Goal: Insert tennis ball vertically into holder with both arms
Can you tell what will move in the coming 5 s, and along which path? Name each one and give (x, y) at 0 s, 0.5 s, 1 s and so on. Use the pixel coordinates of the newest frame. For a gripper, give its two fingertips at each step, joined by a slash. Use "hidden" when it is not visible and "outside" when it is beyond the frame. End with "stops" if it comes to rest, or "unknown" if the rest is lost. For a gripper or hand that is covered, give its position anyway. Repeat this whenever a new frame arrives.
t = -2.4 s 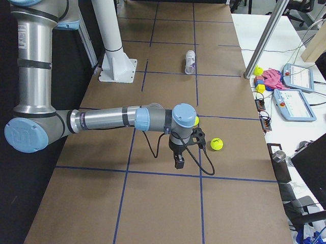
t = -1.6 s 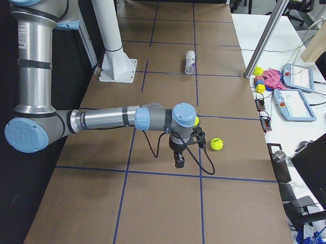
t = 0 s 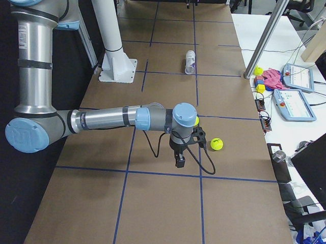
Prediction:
robot's left gripper: (195, 6)/(188, 9) (194, 23)/(184, 27) (191, 39)/(180, 43) (193, 51)/(182, 54) (193, 55)/(181, 57) (193, 59)/(181, 60) (195, 63)/(184, 64) (196, 65)/(185, 67) (197, 68)/(186, 69) stops

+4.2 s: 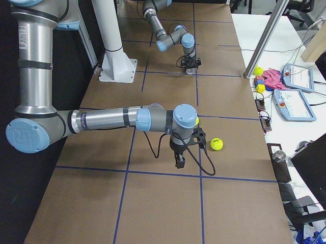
clear tennis ball can: (191, 63) (191, 63) (192, 61) (192, 55) (191, 51) (188, 49) (186, 48) (184, 52) (183, 59) stops
robot's left gripper: (197, 68)/(186, 70) (196, 69)/(187, 70) (197, 68)/(188, 70) (198, 62)/(189, 65) (198, 50)/(188, 53) (193, 46)/(184, 49) (192, 41)/(182, 43) (191, 46)/(182, 48) (190, 52)/(181, 54) (190, 54)/(181, 57) (190, 55)/(180, 58)

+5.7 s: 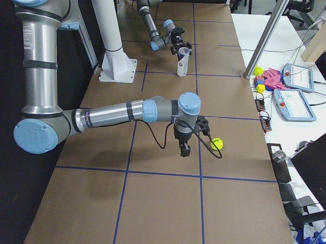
yellow tennis ball: hidden hidden (193, 120) (193, 120) (193, 120) (194, 116) (194, 108) (191, 84) (187, 61) (186, 55) (186, 49)
robot's right gripper: (177, 139)/(183, 155) (188, 120)/(194, 133) (196, 110)/(202, 122) (195, 111)/(200, 123) (191, 114)/(196, 125) (189, 117)/(194, 124) (192, 106)/(196, 113) (191, 82)/(193, 89) (185, 59)/(185, 66) (182, 46)/(182, 53) (185, 40)/(185, 46)

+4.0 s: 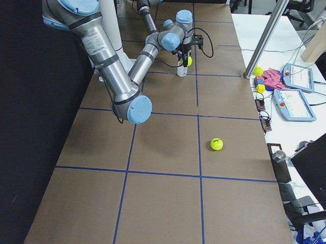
yellow tennis ball: (187, 61) (186, 55) (186, 49) (185, 43) (184, 55) (183, 68) (182, 71) stops
robot's right gripper: (185, 59)/(185, 67) (182, 46)/(182, 53) (185, 40)/(185, 46) (184, 42)/(184, 48) (183, 44)/(183, 49) (182, 42)/(182, 50) (182, 42)/(182, 50) (189, 47)/(190, 56) (202, 66)/(207, 75) (213, 90)/(221, 100) (218, 114)/(228, 125)

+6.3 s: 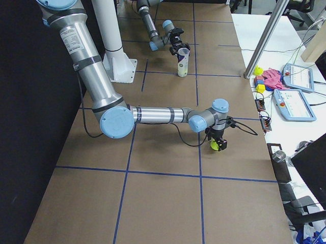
yellow tennis ball: (216, 144) (216, 127) (215, 110) (209, 92) (198, 74) (188, 56) (182, 49) (183, 57) (183, 64) stops
robot's right gripper: (210, 140)/(219, 150) (213, 138)/(220, 145) (215, 115)/(221, 123) (200, 79)/(203, 87) (188, 55)/(188, 62) (182, 45)/(181, 52) (180, 44)/(180, 51) (180, 41)/(180, 50) (180, 41)/(180, 50) (184, 45)/(185, 54) (192, 58)/(195, 68)

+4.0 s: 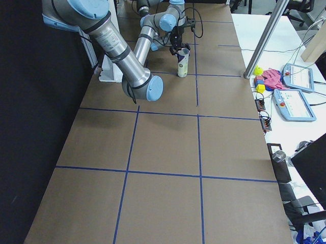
robot's left gripper: (189, 56)/(180, 59) (189, 56)/(180, 58) (191, 53)/(180, 56) (192, 47)/(181, 51) (197, 41)/(186, 45) (201, 37)/(192, 43) (209, 26)/(201, 32) (212, 13)/(205, 19) (202, 4)/(198, 9) (187, 1)/(185, 6) outside/(178, 1)
robot's right gripper: (180, 41)/(180, 50) (184, 45)/(185, 54) (192, 58)/(195, 68) (198, 82)/(204, 91) (198, 104)/(207, 115) (192, 125)/(201, 139) (181, 138)/(189, 154) (174, 145)/(181, 162) (166, 151)/(172, 169) (164, 153)/(169, 171) (163, 154)/(168, 172)

